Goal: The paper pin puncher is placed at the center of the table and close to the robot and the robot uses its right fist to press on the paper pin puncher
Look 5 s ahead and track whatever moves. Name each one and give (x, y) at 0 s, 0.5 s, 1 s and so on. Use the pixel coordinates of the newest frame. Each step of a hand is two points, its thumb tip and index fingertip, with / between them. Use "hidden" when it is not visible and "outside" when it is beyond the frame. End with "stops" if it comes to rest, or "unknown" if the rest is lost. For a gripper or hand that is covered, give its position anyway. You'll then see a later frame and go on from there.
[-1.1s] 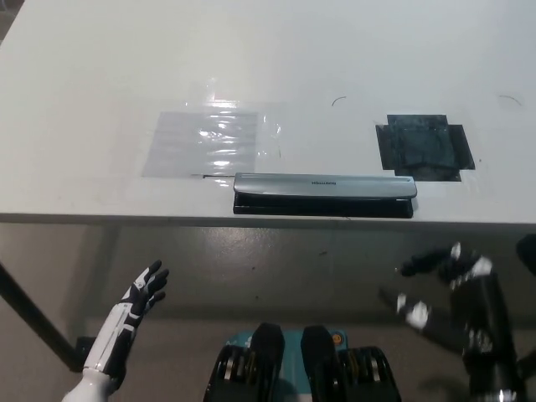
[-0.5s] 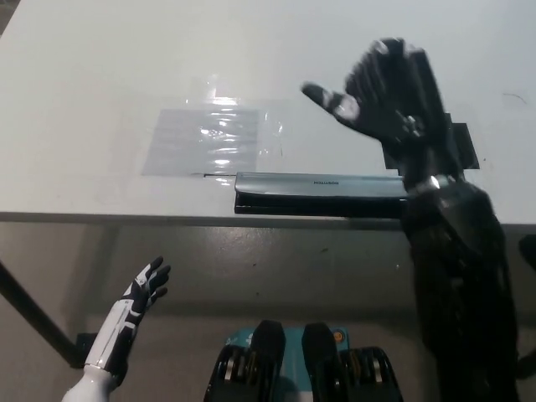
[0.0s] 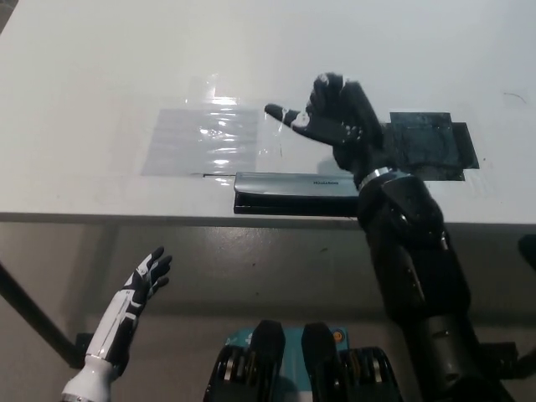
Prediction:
left robot hand: (145, 280)/(162, 248) (145, 280)/(162, 248) (145, 306)/(162, 275) (147, 319)/(163, 288) (149, 312)/(166, 281) (150, 308)/(167, 277) (151, 303)/(167, 272) (151, 293)/(168, 262) (152, 287)/(168, 255) stops
right robot hand: (266, 108)/(314, 111) (257, 142)/(298, 147) (247, 163)/(282, 164) (250, 163)/(291, 166) (266, 152)/(309, 157) (328, 158)/(374, 161) (396, 287)/(445, 262) (381, 363)/(429, 279) (373, 355)/(416, 271) (370, 353)/(411, 268) (369, 355)/(409, 268)

